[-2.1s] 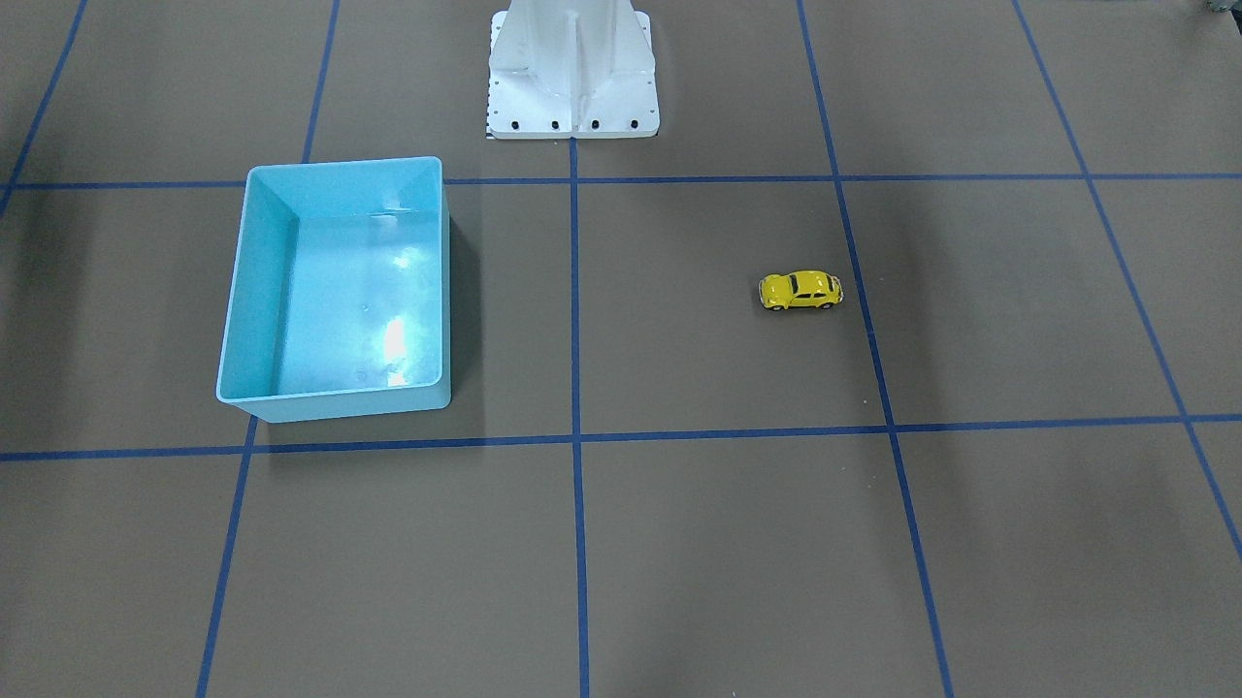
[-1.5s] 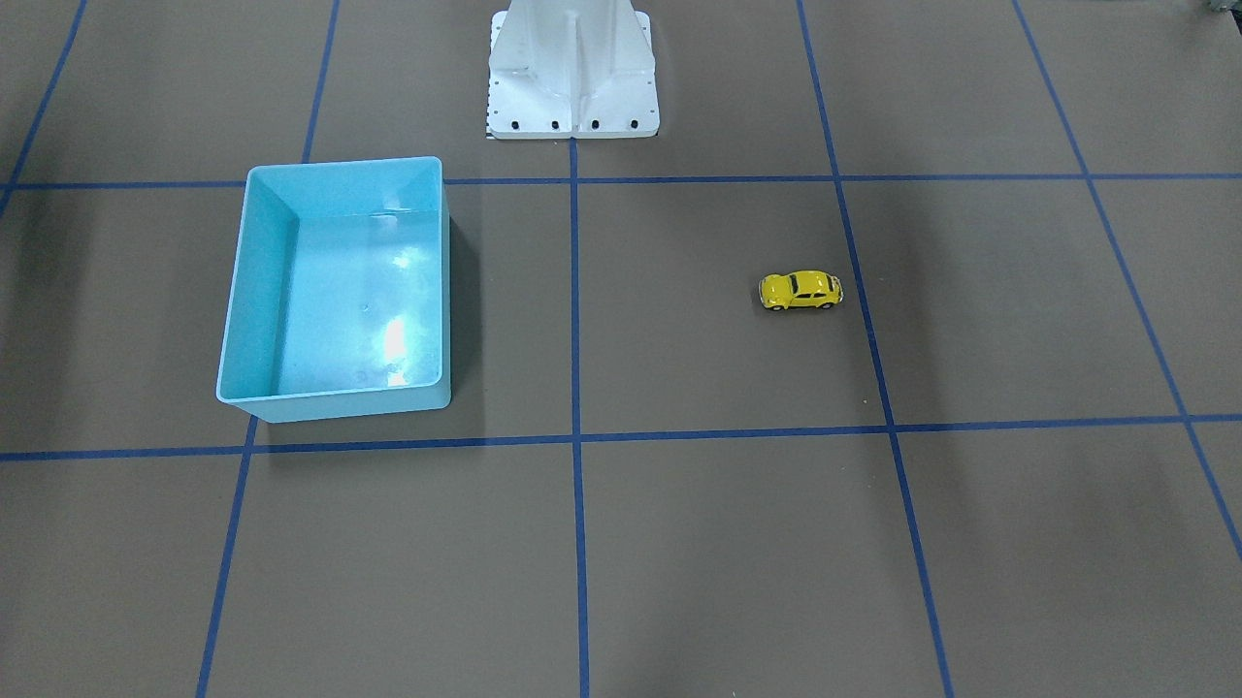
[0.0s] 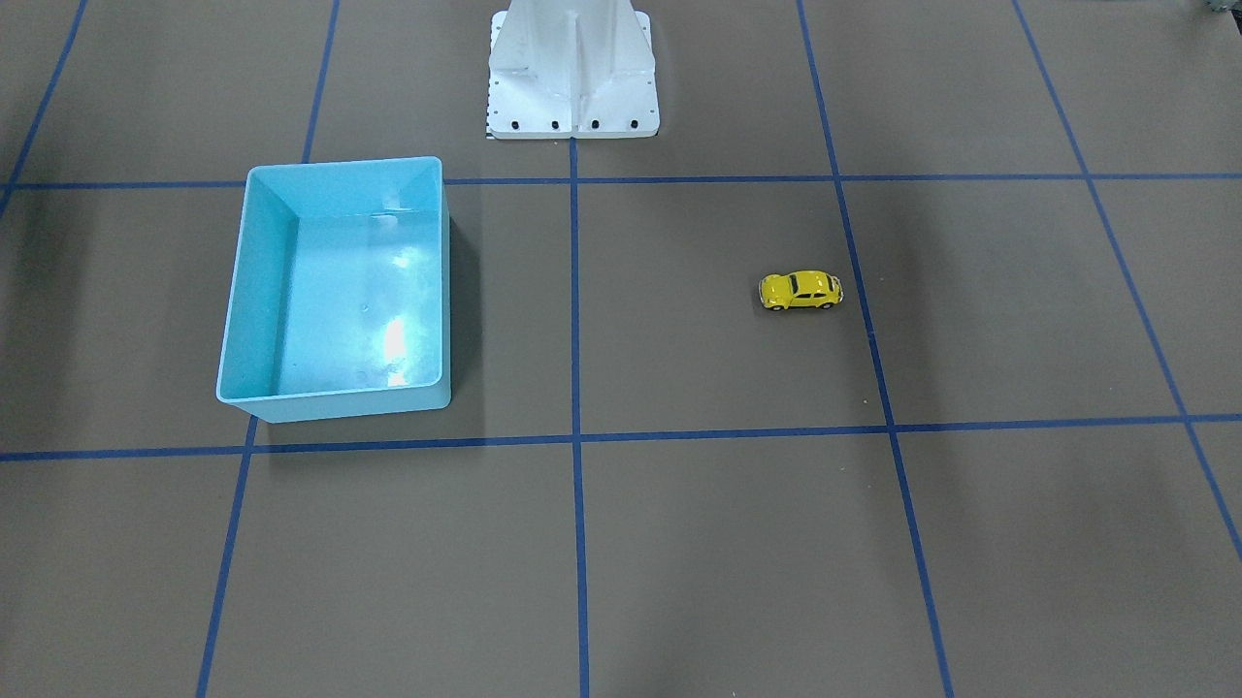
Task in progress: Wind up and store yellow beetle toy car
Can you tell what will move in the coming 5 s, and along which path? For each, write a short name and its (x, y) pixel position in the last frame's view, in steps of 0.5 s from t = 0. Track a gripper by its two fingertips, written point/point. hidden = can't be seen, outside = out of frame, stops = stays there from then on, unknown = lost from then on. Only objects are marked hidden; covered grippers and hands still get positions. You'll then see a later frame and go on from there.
robot's left gripper: outside outside outside outside outside outside (1228, 277)/(1142, 252) (1059, 272)/(985, 229) (940, 257)/(879, 205) (879, 244)/(835, 189) (855, 236)/(820, 181)

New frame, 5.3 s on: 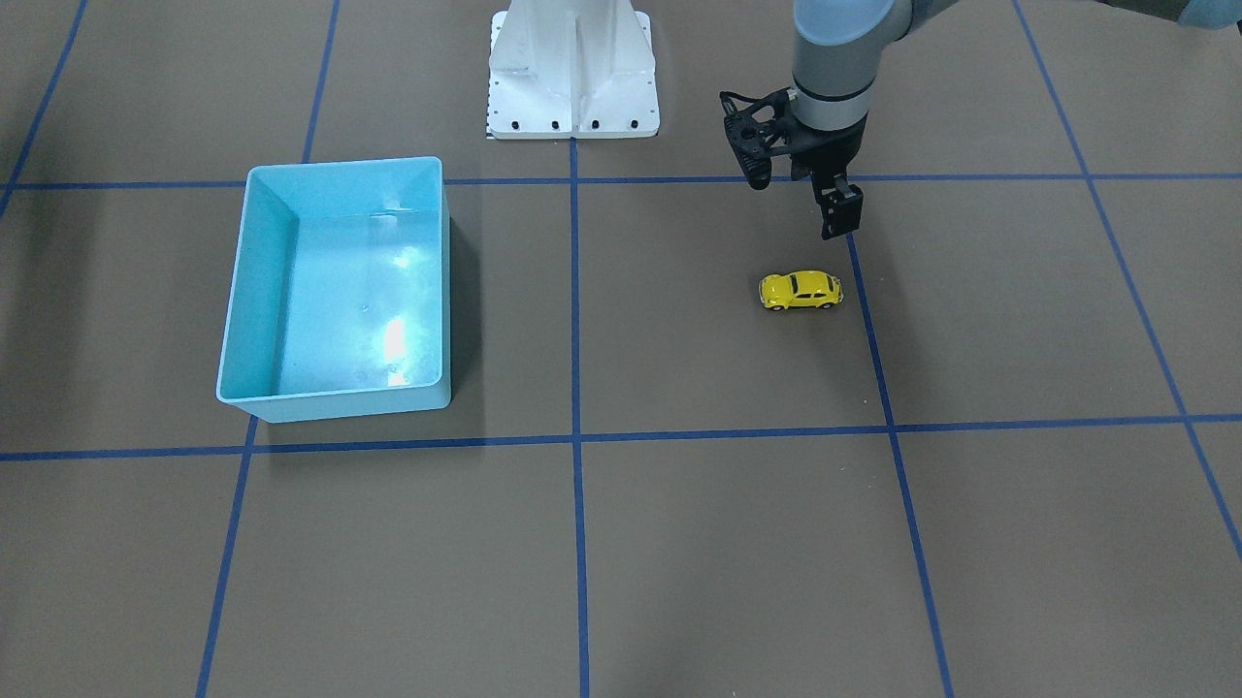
robot's left gripper: (827, 236)/(799, 181) (802, 260)/(793, 202) (799, 290)/(790, 233) (793, 304)/(785, 248) (790, 310)/(782, 255) (785, 315)/(776, 261) (780, 319)/(772, 267) (782, 317)/(775, 270) (780, 313)/(775, 275) (776, 312)/(771, 275) (772, 308)/(768, 278)

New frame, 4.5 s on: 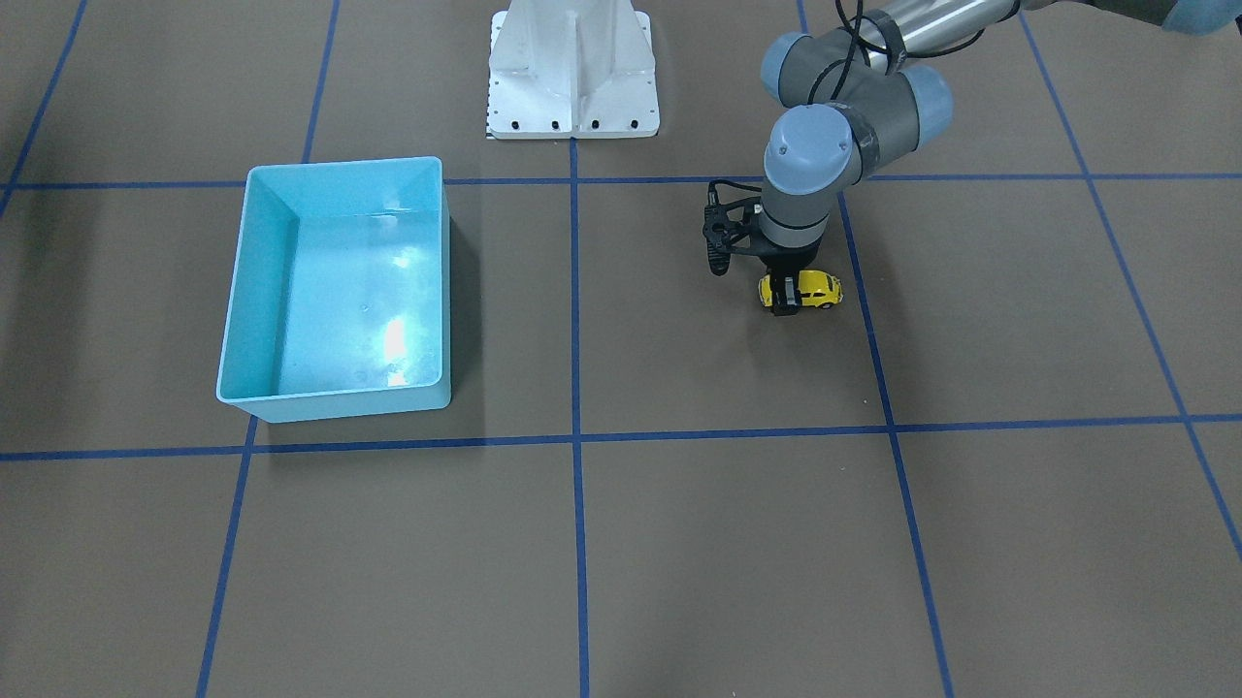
yellow beetle toy car: (800, 291) (796, 287) (792, 284) (789, 283) (785, 284) (781, 286) (778, 287) (775, 288) (774, 288) (783, 286) (793, 285)
robot's left gripper: (775, 311)/(771, 276) (771, 308)/(767, 277) (768, 303)/(763, 272) (763, 302)/(759, 272) (763, 298)/(759, 267) (759, 299)/(756, 269) (753, 306)/(750, 276) (750, 311)/(746, 281) (748, 306)/(744, 276) (757, 304)/(753, 274) (767, 305)/(762, 275)

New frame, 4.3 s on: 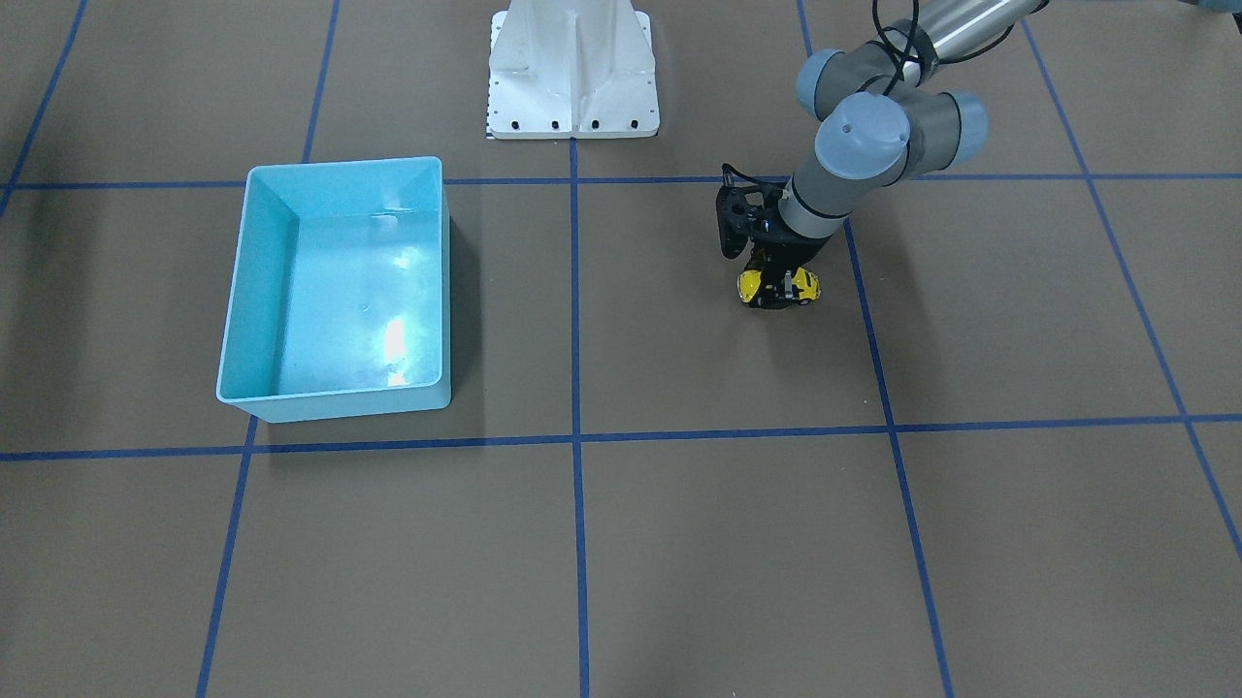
yellow beetle toy car: (778, 287) (788, 286) (798, 284) (808, 283) (819, 277) (822, 277) (826, 277) (836, 274) (845, 270) (856, 265) (867, 260)
robot's left gripper: (752, 305)/(748, 275) (763, 304)/(759, 274) (771, 304)/(766, 275) (783, 302)/(778, 272) (794, 296)/(788, 267) (796, 296)/(791, 266) (800, 296)/(794, 266) (810, 293)/(804, 263) (820, 289)/(814, 260) (831, 282)/(824, 253) (841, 276)/(835, 247)

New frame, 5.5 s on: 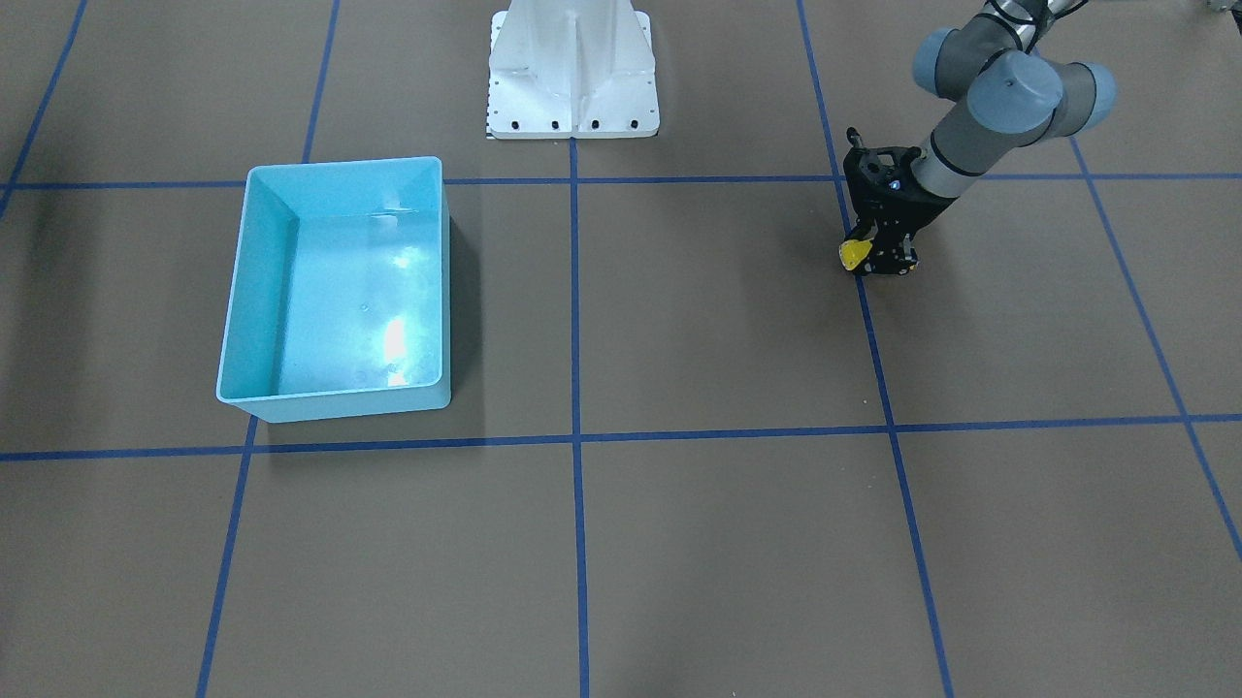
yellow beetle toy car: (877, 254) (900, 248) (870, 246) (760, 251) (650, 255) (570, 260) (526, 263) (497, 266) stops
robot's left gripper: (854, 274)/(847, 245) (873, 270)/(866, 242) (901, 258)/(893, 231) (933, 256)/(914, 207) (941, 255)/(920, 206) (966, 246)/(931, 199) (1031, 238)/(973, 202) (1164, 235)/(1090, 219) outside/(1179, 238) outside/(1223, 255) outside
robot's right gripper: outside outside outside outside outside outside outside outside outside (94, 306)/outside (256, 253)/(174, 314)

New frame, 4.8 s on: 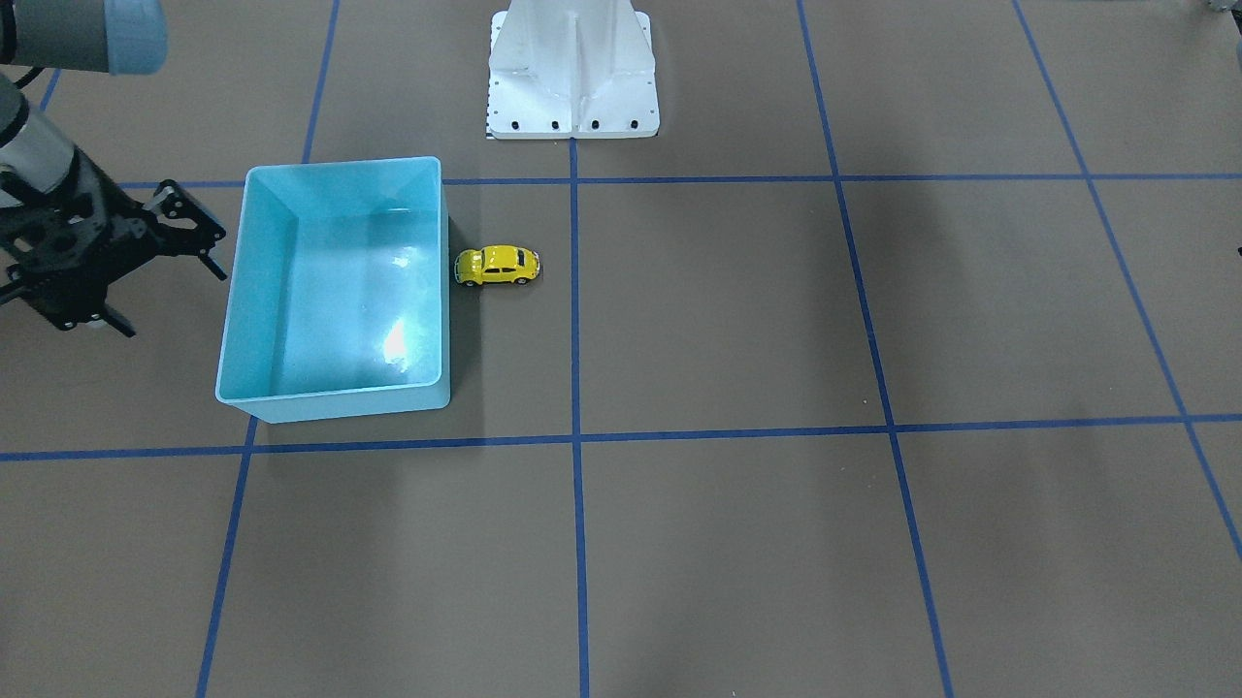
yellow beetle toy car: (497, 266) (497, 266) (497, 266) (497, 266) (497, 266) (497, 266) (497, 266) (497, 266) (497, 263) (471, 244) (436, 219)
robot's right gripper: (211, 282)/(121, 337) (321, 209)/(255, 274) (402, 179)/(370, 246) (480, 184)/(465, 245) (497, 186)/(489, 242) (498, 207)/(497, 261) (501, 232)/(501, 285) (500, 239)/(500, 291) (496, 250)/(497, 285) (494, 230)/(493, 258) (445, 204)/(438, 236)

